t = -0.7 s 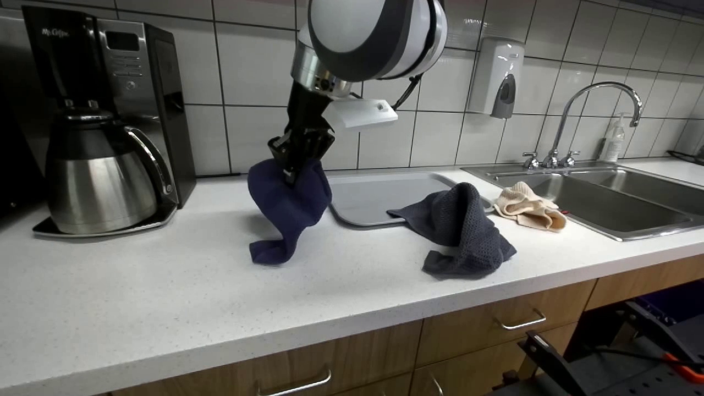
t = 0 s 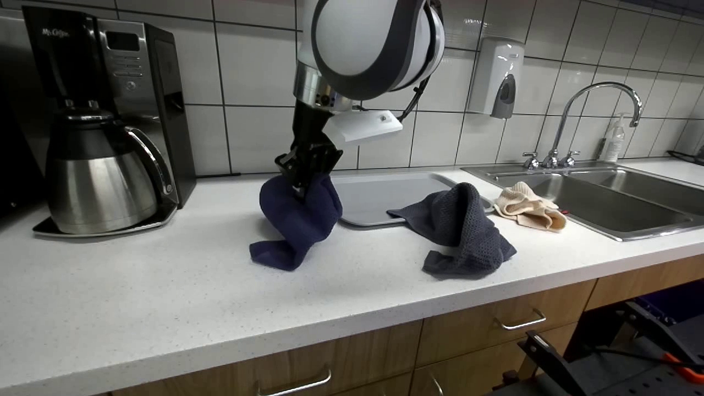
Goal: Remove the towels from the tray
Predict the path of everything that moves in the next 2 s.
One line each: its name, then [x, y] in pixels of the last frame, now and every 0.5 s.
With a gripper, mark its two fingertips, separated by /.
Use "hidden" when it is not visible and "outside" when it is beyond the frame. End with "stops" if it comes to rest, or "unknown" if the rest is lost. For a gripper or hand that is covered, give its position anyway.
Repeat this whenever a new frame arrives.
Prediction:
navy blue towel: [298, 219] [302, 230] stops
gripper: [305, 197]/[300, 200] [323, 193]/[300, 204] [340, 181]/[308, 194] [356, 173]/[325, 184] [376, 167]/[345, 178]

